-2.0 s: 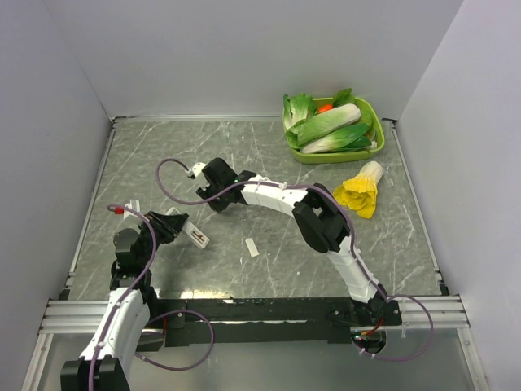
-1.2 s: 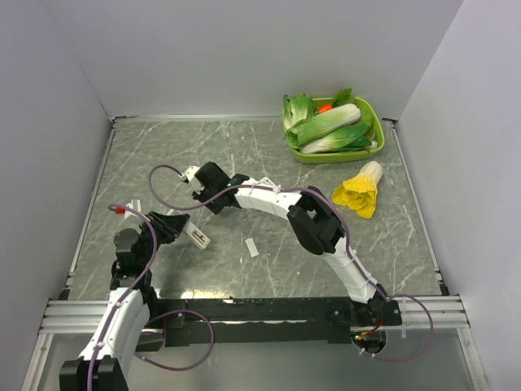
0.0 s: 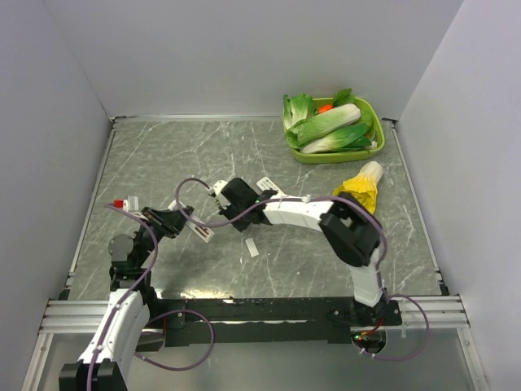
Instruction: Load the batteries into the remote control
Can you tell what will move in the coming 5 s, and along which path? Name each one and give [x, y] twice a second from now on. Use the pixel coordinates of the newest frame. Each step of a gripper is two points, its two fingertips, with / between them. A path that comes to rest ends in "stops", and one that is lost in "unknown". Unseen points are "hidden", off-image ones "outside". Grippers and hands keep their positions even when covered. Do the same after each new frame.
green battery: hidden hidden [208, 225] [201, 226] [200, 225] [199, 225] [199, 225] hidden [265, 271] [265, 269] hidden
robot's right gripper: [235, 224]/[235, 224] [227, 220]/[227, 220] [206, 225]/[206, 225] [202, 228]/[202, 228] [200, 227]/[200, 227] [199, 229]/[200, 227] [199, 229]/[200, 227] [198, 233]/[202, 226] [210, 237]/[223, 221] [252, 250]/[271, 233] [266, 275]/[279, 263]

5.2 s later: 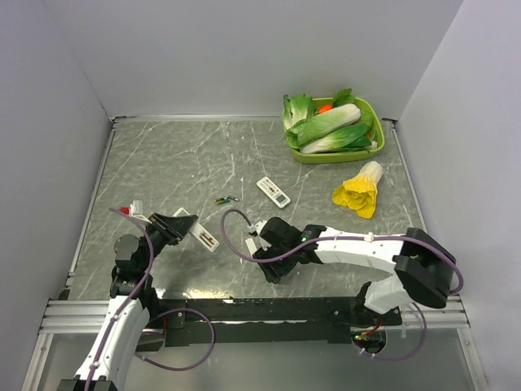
robot's right gripper: [268, 280]/[279, 269] [264, 282]/[273, 272] [263, 279]/[270, 270] [263, 273]/[270, 265] [266, 263]/[274, 256] [269, 251]/[278, 244] [264, 242]/[272, 235] [266, 241]/[275, 236] [260, 241]/[267, 240] [259, 246]/[264, 245] [261, 245]/[263, 245]

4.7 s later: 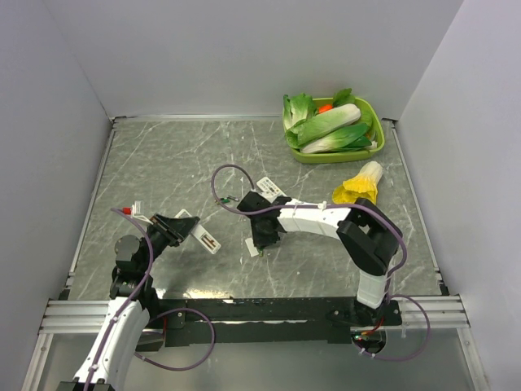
robot's right gripper: [259, 245]/[263, 245] [261, 244]/[263, 244] [239, 220]/[241, 219] [213, 228]/[214, 226] [204, 234]/[204, 232] stops

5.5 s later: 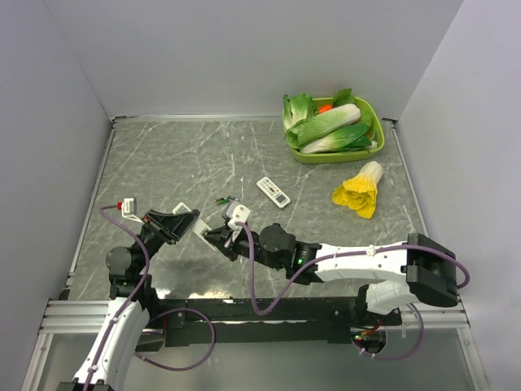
green battery: [207, 235] hidden hidden hidden [206, 234] [207, 236] [210, 240] [211, 242] stops
robot's right gripper: [205, 235]/[206, 233] [202, 235]/[203, 234] [202, 235]/[203, 234] [202, 234]/[204, 231] [200, 238]/[205, 230] [200, 247]/[209, 229] [215, 243]/[218, 216] [214, 243]/[210, 227] [209, 243]/[206, 233] [206, 247]/[203, 238] [201, 244]/[200, 239]

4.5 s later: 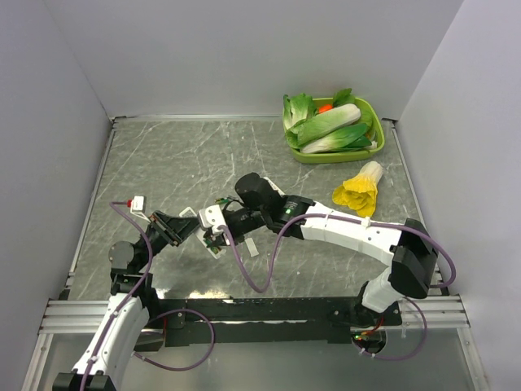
robot's right gripper: [206, 247]/[203, 238] [201, 244]/[200, 239] [198, 240]/[198, 238] [200, 243]/[198, 235] [204, 246]/[202, 237] [205, 243]/[204, 238] [204, 242]/[203, 240] [204, 239]/[204, 238] [209, 239]/[208, 232] [217, 245]/[219, 237] [208, 253]/[210, 246]

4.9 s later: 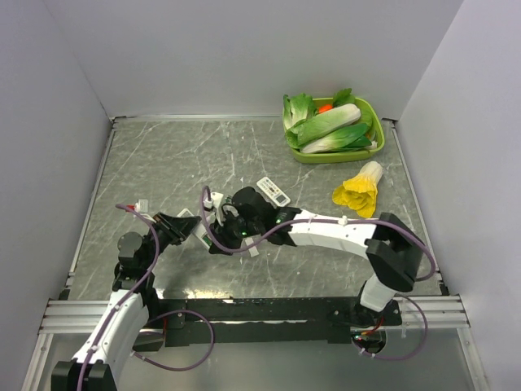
white remote with open battery compartment: [199, 231] [200, 231] [201, 232] [202, 234] [203, 236] [202, 237] [201, 238] [201, 240] [203, 242] stops
green battery: [208, 242] [209, 242] [209, 242] [210, 245] [211, 247] hidden [208, 250] [209, 251] [211, 253] stops
robot's left gripper: [197, 218]/[199, 217] [197, 218]/[200, 217] [198, 218]/[200, 217] [199, 222]/[201, 221] [200, 225]/[203, 223] [200, 225]/[202, 223] [198, 228]/[201, 226] [198, 230]/[200, 228] [198, 230]/[201, 228] stops
robot's right gripper: [209, 251]/[212, 244] [204, 251]/[207, 245] [207, 243]/[210, 238] [211, 237]/[213, 234] [207, 241]/[211, 237] [206, 245]/[209, 240] [207, 242]/[209, 240] [209, 243]/[209, 242] [220, 245]/[220, 245] [211, 248]/[216, 243] [211, 247]/[216, 243]

